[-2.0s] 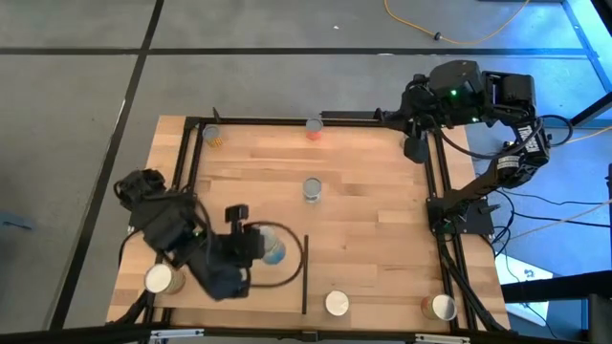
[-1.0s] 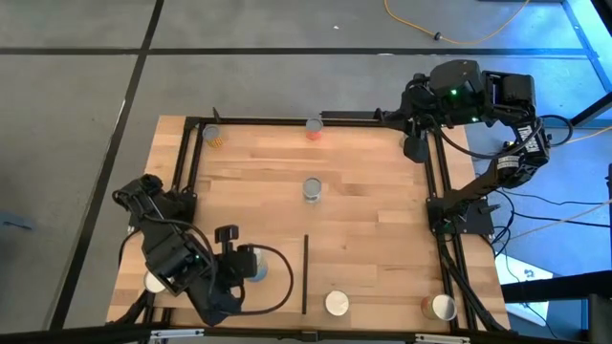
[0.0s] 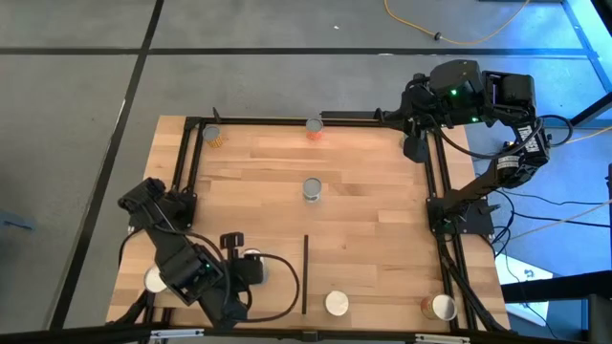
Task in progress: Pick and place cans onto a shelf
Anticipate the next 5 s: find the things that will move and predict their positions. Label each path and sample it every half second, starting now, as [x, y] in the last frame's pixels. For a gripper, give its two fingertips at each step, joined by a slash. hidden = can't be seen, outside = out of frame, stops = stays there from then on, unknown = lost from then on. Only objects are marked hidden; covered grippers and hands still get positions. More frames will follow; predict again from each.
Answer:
blue-labelled can: [253, 267] [252, 268] [252, 268] [252, 268] [252, 268] [251, 268] [244, 274] [235, 279] [232, 281] [232, 281] [221, 281]
robot's left gripper: [253, 275]/[253, 275] [253, 277]/[253, 279] [249, 279]/[249, 282] [255, 248]/[255, 248] [266, 249]/[266, 249] [268, 256]/[268, 256] [259, 263]/[259, 263] [245, 269]/[245, 269] [256, 278]/[256, 278] [252, 288]/[252, 288] [236, 284]/[236, 284]

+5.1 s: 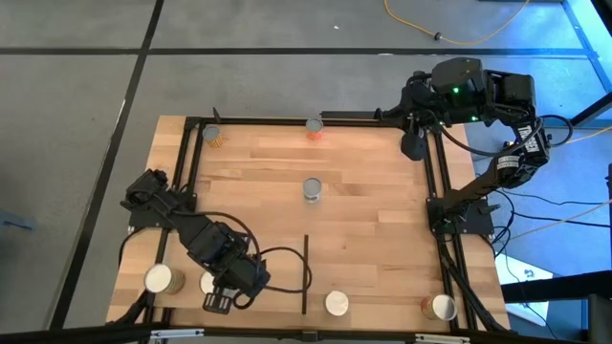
robot's left gripper: [232, 283]/[232, 283] [228, 287]/[228, 287] [228, 286]/[228, 286] [220, 302]/[220, 302] [216, 297]/[216, 297] [227, 285]/[227, 285] [260, 213]/[260, 213] [266, 186]/[266, 190] [267, 182]/[267, 186] [258, 185]/[257, 189] [242, 176]/[241, 180]
robot's right gripper: [380, 122]/[381, 118] [380, 122]/[381, 118] [380, 122]/[381, 118] [380, 122]/[381, 118] [379, 121]/[380, 116] [378, 124]/[379, 119] [381, 143]/[381, 138] [377, 156]/[376, 151] [367, 218]/[364, 213] [350, 235]/[348, 230] [349, 237]/[348, 233]

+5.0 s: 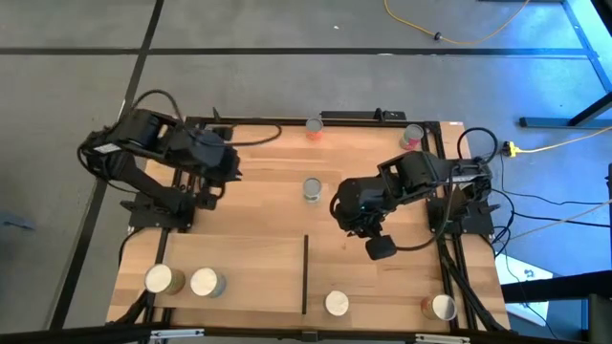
silver can with pale label: [337, 303] [337, 303] [337, 303] [337, 303] [337, 303] [337, 303] [337, 303] [337, 303] [337, 299] [345, 287] [352, 274]
robot's right gripper: [349, 237]/[348, 233] [368, 215]/[367, 211] [364, 238]/[363, 234] [346, 274]/[345, 270] [341, 288]/[340, 285] [338, 293]/[338, 289] [339, 294]/[338, 290] [338, 294]/[337, 291] [336, 288]/[336, 287] [343, 278]/[343, 278] [355, 260]/[355, 260]

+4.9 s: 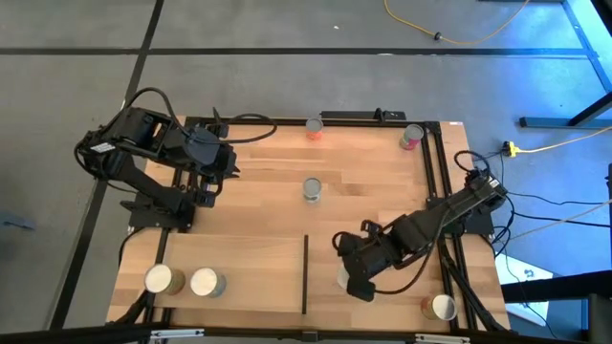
silver can with pale label: [350, 276] [354, 260] [336, 236] [306, 239] [295, 251] [294, 250] stops
robot's right gripper: [350, 265]/[350, 265] [356, 248]/[356, 248] [340, 220]/[340, 220] [304, 217]/[304, 217] [297, 235]/[297, 235] [296, 235]/[296, 235] [294, 236]/[294, 235] [293, 238]/[293, 236] [292, 238]/[293, 236] [292, 238]/[292, 235] [289, 226]/[289, 226]

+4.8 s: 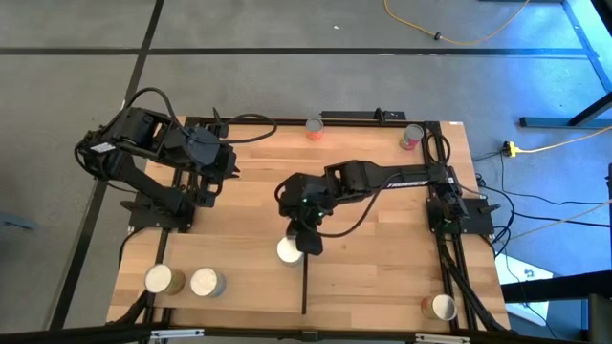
silver can with pale label: [290, 252] [290, 252] [290, 252] [287, 257] [284, 263] [283, 266] [276, 269] [262, 274] [253, 278] stops
robot's left gripper: [239, 173]/[239, 176] [239, 178]/[238, 181] [238, 181]/[237, 185] [238, 181]/[237, 185] [238, 181]/[237, 185] [238, 183]/[236, 187] [237, 184]/[236, 188] [235, 191]/[234, 195] stops
robot's right gripper: [288, 235]/[288, 232] [314, 226]/[314, 226] [304, 235]/[304, 235] [292, 243]/[292, 243] [279, 254]/[279, 254] [298, 256]/[298, 256] [295, 262]/[295, 262] [272, 271]/[272, 271] [265, 262]/[265, 262] [262, 266]/[262, 266] [261, 268]/[261, 268]

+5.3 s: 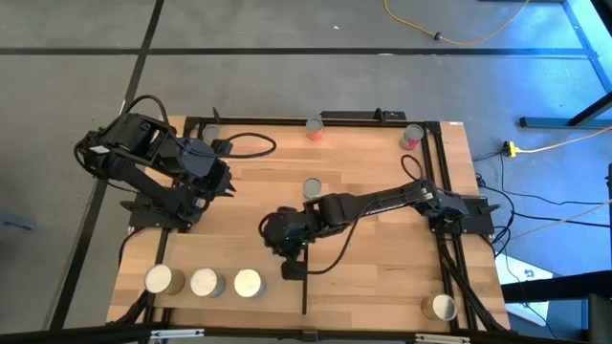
robot's right gripper: [274, 254]/[274, 254] [332, 242]/[332, 242] [378, 244]/[378, 244] [422, 261]/[424, 259] [427, 288]/[432, 283] [429, 299]/[435, 297] [430, 304]/[436, 303] [435, 304]/[442, 303] [429, 308]/[435, 307] [434, 309]/[434, 309] [426, 307]/[427, 307]

